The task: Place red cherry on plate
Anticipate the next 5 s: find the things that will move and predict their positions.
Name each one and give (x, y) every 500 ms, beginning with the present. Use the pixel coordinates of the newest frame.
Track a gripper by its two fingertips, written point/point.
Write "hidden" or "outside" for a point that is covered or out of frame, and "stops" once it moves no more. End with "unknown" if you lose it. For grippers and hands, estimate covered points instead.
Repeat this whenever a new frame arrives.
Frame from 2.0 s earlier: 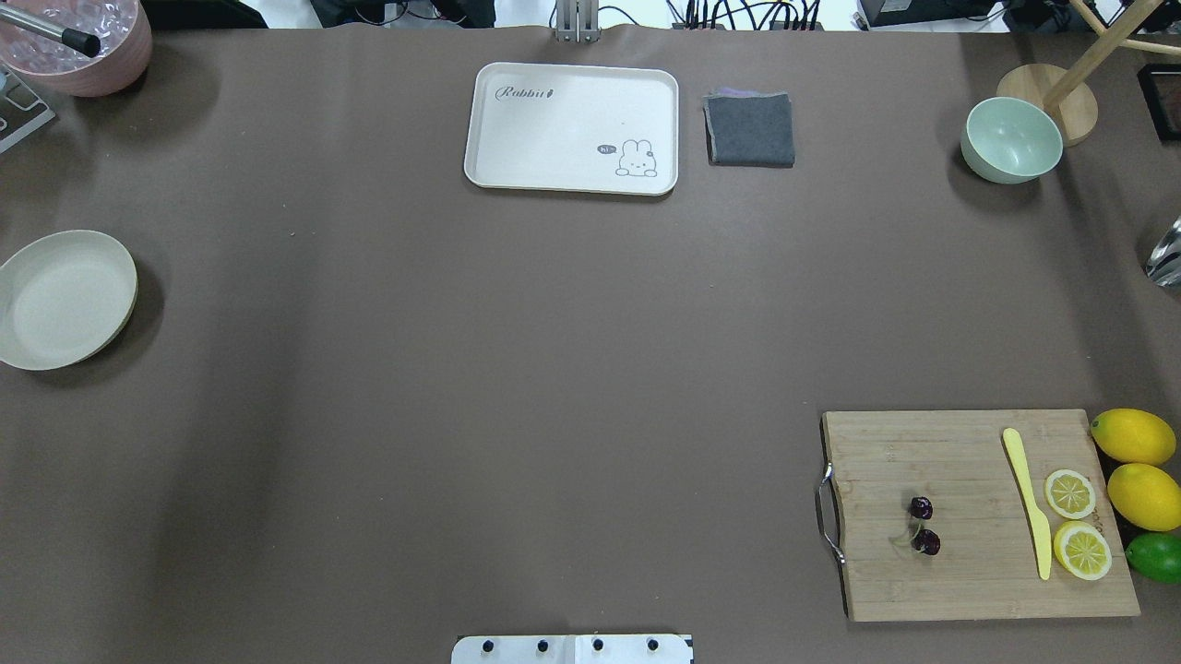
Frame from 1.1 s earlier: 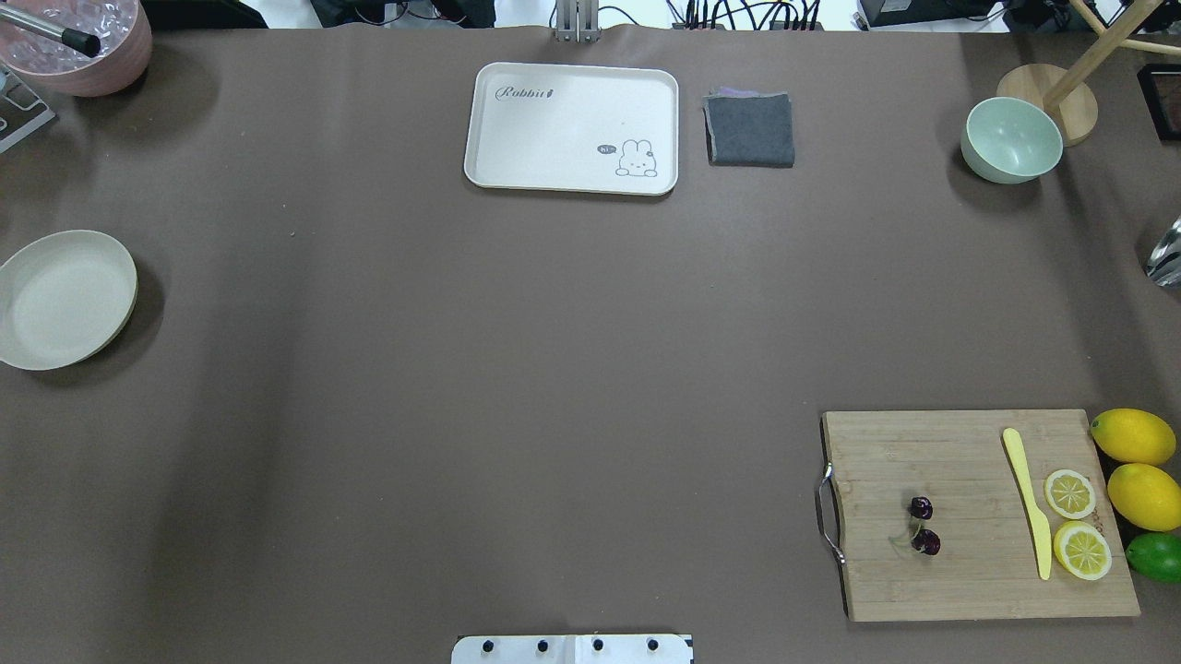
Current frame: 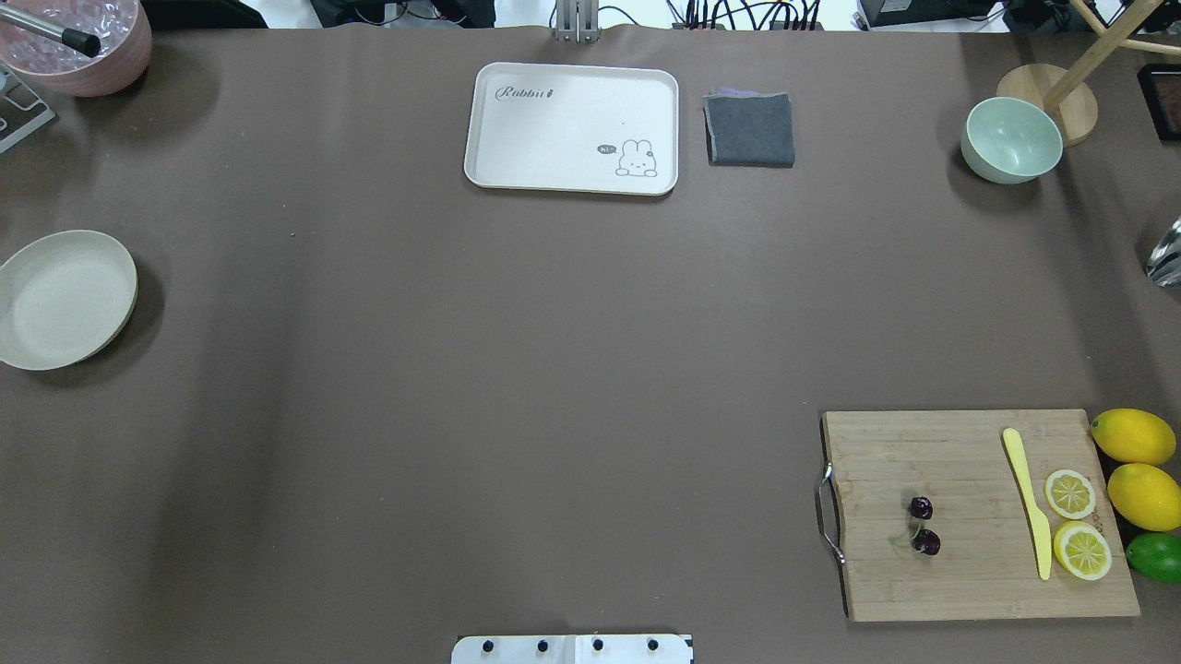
round cream plate: (61, 299) (61, 299) (61, 299) (61, 299) (61, 299) (61, 299) (61, 299) (60, 301) (58, 304) (68, 314) (92, 238)
robot's left gripper: outside outside outside outside outside outside outside outside/(12, 316) outside/(6, 321) outside/(4, 310) (22, 240)/(25, 239)

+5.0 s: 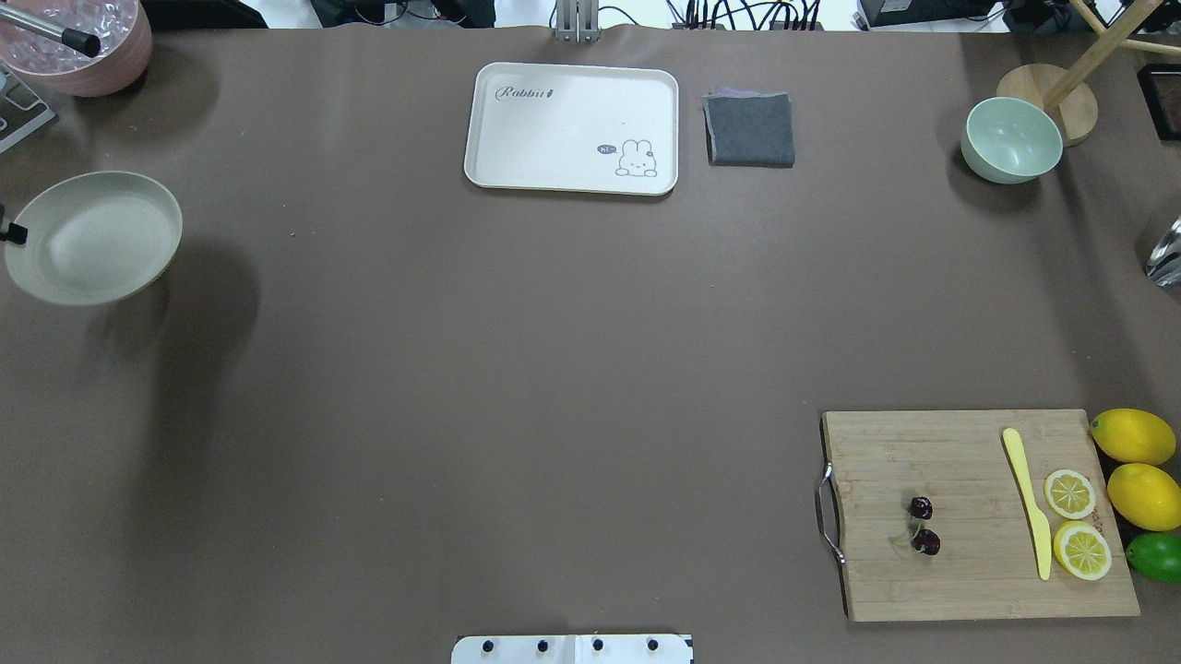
round cream plate: (92, 238) (241, 173) (471, 223) (577, 320) (598, 347) stops
robot's left gripper: (22, 240)/(25, 239) (160, 182)/(163, 180) (398, 251)/(401, 249) (515, 350)/(518, 349) (525, 373)/(534, 369) (460, 319)/(518, 296) (380, 256)/(443, 242) (338, 221)/(403, 212) (325, 216)/(390, 207) stops
robot's right gripper: outside outside outside outside outside (1142, 218)/outside (960, 335)/(1040, 354) (892, 450)/(969, 456) (888, 497)/(962, 498) (882, 492)/(946, 494) (890, 492)/(935, 494)

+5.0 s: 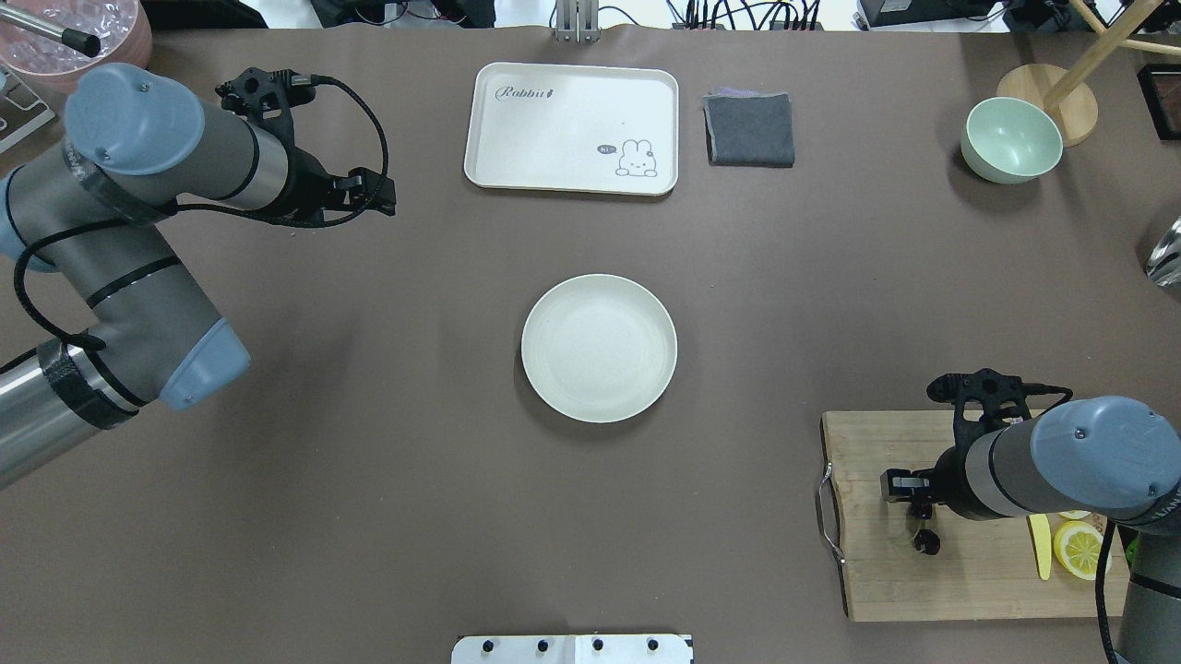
pair of dark red cherries: (923, 526) (919, 515) (915, 504) (809, 428) (699, 368) (657, 365) (616, 362) (592, 360) stops
robot's left gripper: (326, 218)/(391, 209) (327, 217)/(392, 208) (305, 194)/(370, 184) (148, 155)/(219, 159) outside/(37, 184) outside outside outside outside outside outside
robot's right gripper: (890, 492)/(935, 494) (903, 498)/(922, 499) (899, 472)/(914, 473) (796, 397)/(811, 399) (667, 322)/(681, 323) (599, 297)/(612, 298) (583, 328)/(604, 329) (619, 286)/(693, 289) (944, 182)/(1032, 175) outside outside

